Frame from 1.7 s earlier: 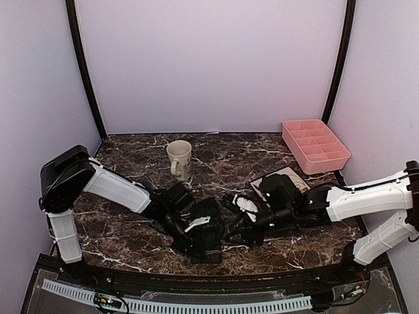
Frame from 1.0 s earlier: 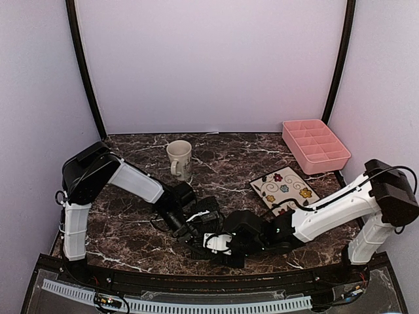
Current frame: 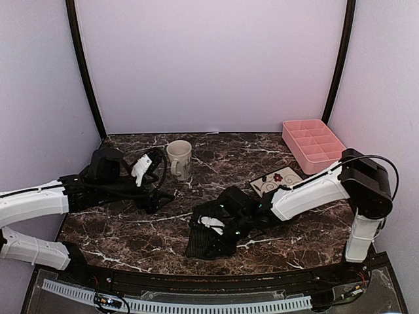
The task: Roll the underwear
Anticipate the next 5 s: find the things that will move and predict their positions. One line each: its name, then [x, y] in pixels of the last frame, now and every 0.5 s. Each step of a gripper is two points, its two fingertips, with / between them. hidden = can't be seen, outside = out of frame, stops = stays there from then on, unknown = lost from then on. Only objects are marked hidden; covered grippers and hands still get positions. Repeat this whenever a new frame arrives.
robot's left gripper: [159, 179]/[174, 198] [165, 208]/[173, 237] [191, 236]/[190, 258] [201, 248]/[201, 251] [205, 246]/[205, 248] [208, 246]/[208, 247] [210, 242]/[210, 242] [209, 241]/[209, 241] [199, 227]/[199, 229] [179, 194]/[183, 209] [197, 239]/[197, 259]
robot's right gripper: [205, 255]/[206, 254] [204, 253]/[205, 253] [205, 253]/[205, 253] [208, 251]/[210, 250] [232, 233]/[238, 223] [236, 226]/[244, 204] [226, 259]/[225, 241] [214, 255]/[213, 241] [212, 251]/[212, 248] stops

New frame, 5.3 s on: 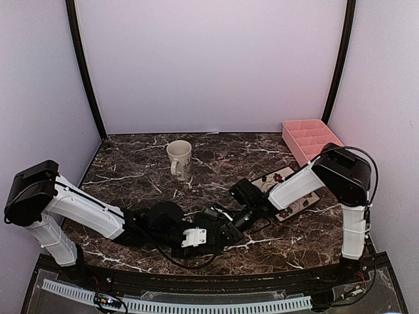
robot's left gripper: [205, 237]/[205, 253] [204, 244]/[204, 249] [205, 240]/[205, 242] [205, 239]/[205, 240] [203, 237]/[202, 239] [182, 212]/[185, 224] [195, 225]/[196, 243] [206, 233]/[205, 242] [203, 234]/[203, 238] [204, 232]/[203, 233] [202, 233]/[202, 233]
robot's right gripper: [212, 248]/[212, 247] [216, 243]/[218, 238] [227, 247]/[229, 232] [216, 250]/[217, 233] [214, 242]/[214, 240] [213, 236]/[213, 235] [214, 234]/[215, 234] [215, 235]/[215, 235] [225, 232]/[229, 229] [220, 243]/[221, 229] [209, 241]/[209, 229]

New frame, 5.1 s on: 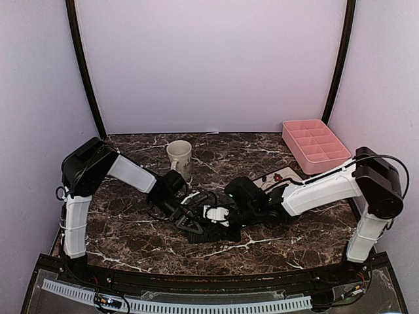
black striped underwear: [204, 227] [204, 225] [203, 222] [203, 222] [208, 226] [213, 227] [213, 228] [212, 228] [211, 228] [223, 212] [260, 150]
robot's left gripper: [202, 233]/[201, 233] [190, 222]/[190, 227] [193, 214]/[195, 229] [203, 217]/[205, 228] [209, 226]/[209, 230] [213, 225]/[213, 227] [213, 226]/[213, 227] [210, 225]/[210, 227] [208, 222]/[208, 226] [181, 196]/[188, 209] [163, 162]/[179, 177]
robot's right gripper: [208, 237]/[208, 232] [209, 232]/[209, 231] [208, 223]/[208, 222] [209, 219]/[209, 219] [232, 213]/[238, 207] [223, 238]/[226, 220] [212, 241]/[214, 223] [212, 240]/[214, 224] [213, 235]/[214, 231] [217, 231]/[219, 226] [261, 155]/[266, 155]

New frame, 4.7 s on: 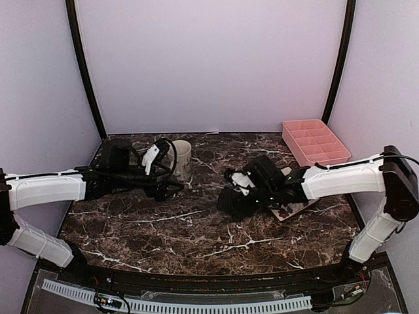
black striped underwear: [231, 201] [287, 138] [335, 130] [344, 142] [340, 148] [336, 152] [335, 151] [335, 150] [333, 149] stops
robot's left gripper: [170, 171]/[183, 187] [161, 162]/[178, 177] [159, 166]/[176, 181] [160, 167]/[177, 182] [159, 173]/[175, 188] [158, 175]/[175, 190] stops
robot's right gripper: [235, 203]/[238, 199] [299, 120]/[303, 121] [346, 127]/[349, 129] [349, 142]/[352, 144] [343, 148]/[346, 149] [338, 149]/[341, 151] [336, 152]/[339, 154] [333, 149]/[336, 152] [331, 150]/[333, 153] [326, 154]/[328, 157] [329, 154]/[331, 157]

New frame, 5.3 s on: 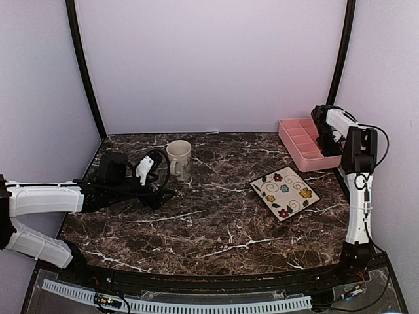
robot's right gripper: [331, 155]/[333, 158] [332, 156]/[334, 159] [329, 153]/[336, 159] [328, 146]/[336, 155] [327, 144]/[337, 154] [330, 135]/[340, 147] [327, 129]/[336, 140] [324, 135]/[334, 147] [326, 142]/[335, 153] [326, 140]/[336, 151] [326, 138]/[335, 150]

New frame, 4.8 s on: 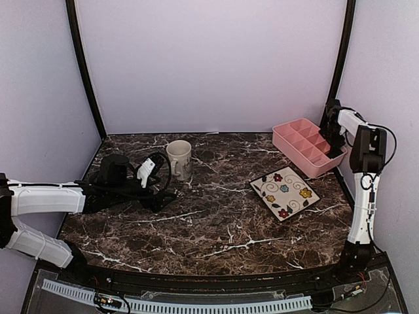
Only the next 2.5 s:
robot's left gripper: [160, 180]/[176, 196] [160, 182]/[175, 198] [161, 178]/[177, 194] [159, 165]/[178, 178] [145, 120]/[167, 122] [127, 158]/[149, 154]
robot's right gripper: [326, 138]/[335, 150] [326, 140]/[335, 152] [328, 134]/[337, 147] [329, 116]/[340, 133] [315, 97]/[332, 113] [292, 141]/[311, 149]

